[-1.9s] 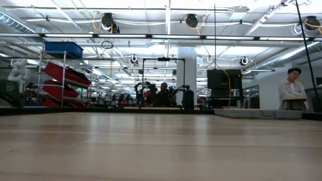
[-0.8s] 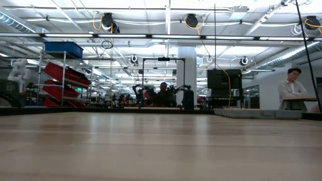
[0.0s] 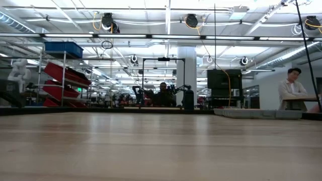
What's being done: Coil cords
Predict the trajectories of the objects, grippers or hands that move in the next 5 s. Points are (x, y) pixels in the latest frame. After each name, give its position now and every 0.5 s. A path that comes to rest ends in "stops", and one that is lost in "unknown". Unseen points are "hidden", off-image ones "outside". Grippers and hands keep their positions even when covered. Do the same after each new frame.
black spool: hidden hidden hidden hidden (210, 4) hidden hidden hidden hidden hidden (187, 14)

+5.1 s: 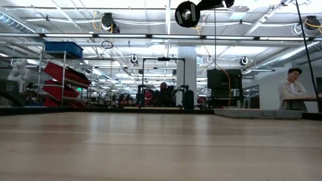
white cord: hidden hidden hidden (213, 7) (221, 20) (169, 121) (169, 124) (170, 124) (170, 124) (169, 124) (166, 122)
black spool: (187, 14) (197, 4) hidden hidden hidden hidden hidden hidden hidden hidden hidden

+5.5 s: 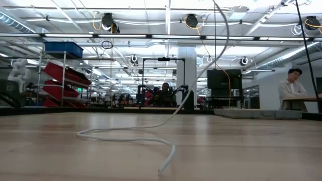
white cord: (164, 121) (169, 119) (174, 117) (179, 115) (180, 114) (187, 114) (197, 117) (204, 117) (194, 111) (155, 112) (162, 119)

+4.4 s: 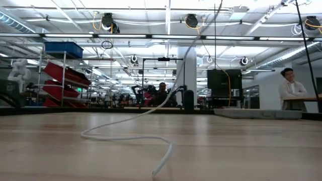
white cord: (153, 111) (160, 118) (170, 123) (181, 127) (191, 132) stops

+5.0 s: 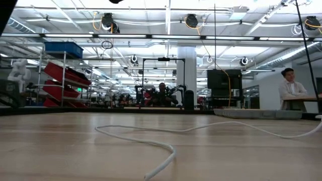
white cord: (191, 132) (191, 132) (191, 132) (191, 132) (191, 132) (189, 132) (187, 133) (187, 132) (194, 129) (203, 125) (199, 131)

